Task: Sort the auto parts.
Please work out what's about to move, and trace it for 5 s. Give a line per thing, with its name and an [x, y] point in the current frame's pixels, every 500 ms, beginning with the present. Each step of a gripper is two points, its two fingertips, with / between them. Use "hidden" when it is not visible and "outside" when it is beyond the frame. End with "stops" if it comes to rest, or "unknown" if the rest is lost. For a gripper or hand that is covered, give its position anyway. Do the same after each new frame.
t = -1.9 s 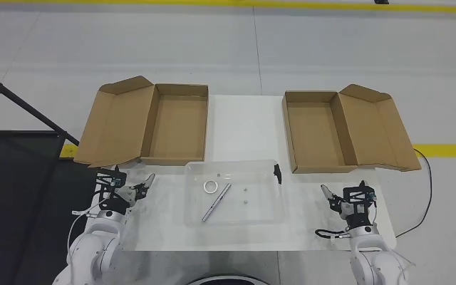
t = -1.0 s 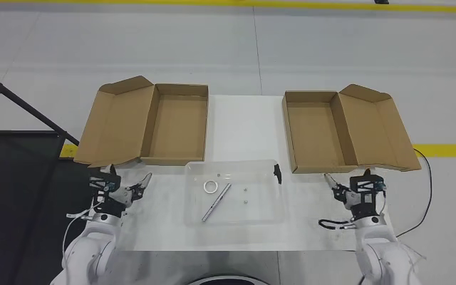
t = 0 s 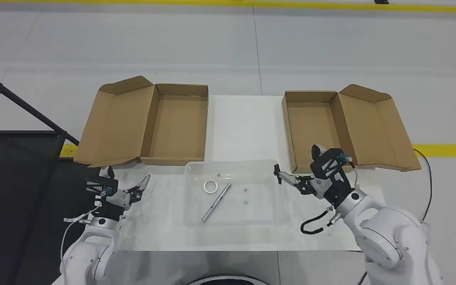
small silver screw: [245, 190] [245, 190] [245, 190] hidden hidden [245, 190] [242, 176] [254, 161] [259, 146] [289, 115] [307, 105]
robot's right gripper: [277, 175]/[315, 146] [250, 193]/[276, 153] [240, 198]/[262, 158] [229, 202]/[251, 165] [239, 195]/[249, 180] [242, 191]/[246, 185] [241, 174]/[241, 173] [255, 159]/[255, 159] [255, 156]/[255, 156] [288, 113]/[289, 113] [315, 102]/[315, 102]

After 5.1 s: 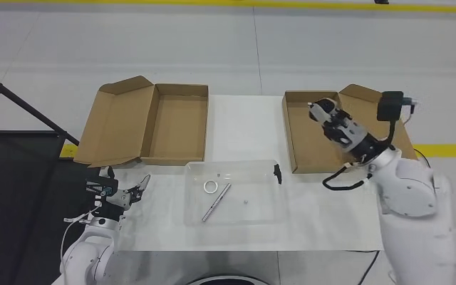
small silver screw: [309, 104] [317, 120] hidden hidden hidden hidden hidden [313, 139] stops
robot's right gripper: [311, 103]/[311, 103] [316, 118]/[317, 118] [320, 132]/[321, 131] [311, 137]/[312, 137] [305, 140]/[318, 133] [285, 133]/[315, 115] [258, 164]/[285, 124] [254, 168]/[281, 126] [235, 199]/[250, 161] [241, 210]/[250, 190] [242, 205]/[245, 199]

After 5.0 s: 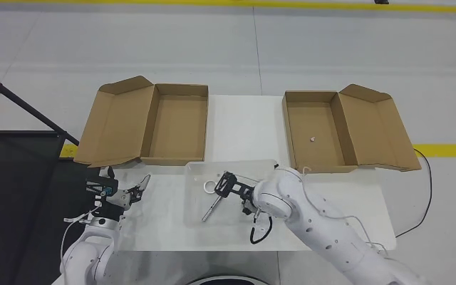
small silver screw: hidden [242, 180] [300, 149] hidden hidden hidden hidden hidden hidden hidden hidden
robot's left gripper: [106, 168]/[152, 177] [106, 168]/[152, 177] [106, 168]/[152, 177] [106, 168]/[152, 177] [106, 168]/[152, 177] [106, 168]/[152, 177] [105, 167]/[151, 176] [120, 143]/[167, 168] [155, 127]/[195, 170] [199, 151]/[217, 201] [225, 153]/[226, 201]
robot's right gripper: [242, 205]/[245, 199] [241, 179]/[241, 178] [294, 145]/[295, 145] [324, 150]/[324, 150] [320, 148]/[320, 148] [308, 146]/[333, 143] [296, 135]/[339, 125] [275, 139]/[319, 104] [274, 157]/[316, 112] stops

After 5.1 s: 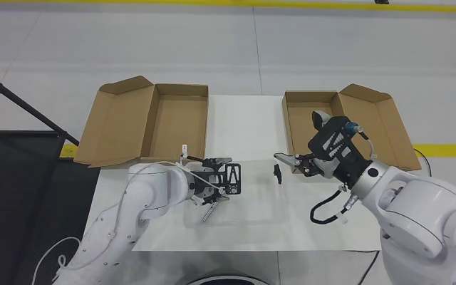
robot's left gripper: [226, 153]/[227, 202] [211, 150]/[223, 198] [197, 161]/[218, 206] [203, 168]/[228, 209] [204, 176]/[232, 216] [206, 175]/[235, 210] [212, 175]/[242, 209] [207, 169]/[240, 201] [190, 159]/[224, 189] [197, 167]/[231, 195] [206, 175]/[231, 194]
robot's right gripper: [274, 157]/[316, 112] [274, 157]/[316, 112] [274, 157]/[316, 112] [274, 157]/[316, 112] [274, 157]/[316, 112] [274, 157]/[316, 112] [274, 157]/[316, 112] [275, 160]/[317, 115] [273, 198]/[300, 140] [274, 203]/[299, 144] [274, 203]/[299, 144]

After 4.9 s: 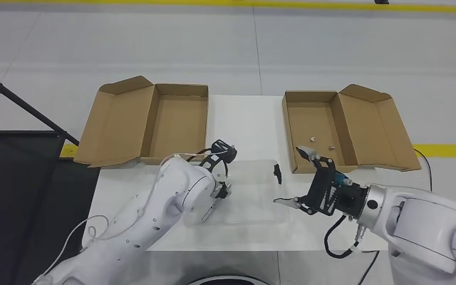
robot's left gripper: [202, 173]/[233, 195] [215, 184]/[233, 197] [219, 185]/[238, 200] [178, 159]/[208, 174] [131, 165]/[172, 176] [124, 158]/[161, 160] [106, 167]/[133, 164] stops
robot's right gripper: [274, 203]/[299, 144] [274, 203]/[299, 144] [274, 203]/[299, 144] [273, 204]/[297, 145] [247, 212]/[253, 150] [238, 216]/[237, 156] [222, 203]/[202, 155] [222, 218]/[199, 177] [223, 210]/[212, 190] [220, 208]/[208, 186] [218, 210]/[209, 190]

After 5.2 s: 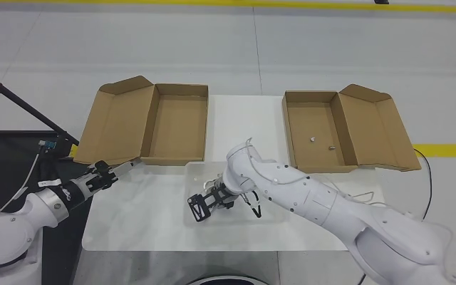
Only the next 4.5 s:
silver metal rod: [217, 202] [217, 202] hidden hidden [205, 158] [198, 153] [187, 145] [176, 137] [168, 137] [163, 142]
robot's left gripper: [106, 167]/[133, 164] [106, 167]/[133, 164] [106, 167]/[133, 164] [106, 167]/[133, 164] [106, 167]/[133, 163] [93, 164]/[120, 158] [93, 164]/[119, 157] [85, 169]/[109, 160] stops
robot's right gripper: [220, 209]/[211, 190] [219, 209]/[212, 192] [222, 208]/[216, 195] [221, 202]/[221, 201] [218, 176]/[218, 175] [213, 157]/[212, 156] [207, 157]/[207, 156] [185, 138]/[185, 137] [165, 136]/[165, 135] [167, 147]/[168, 142]

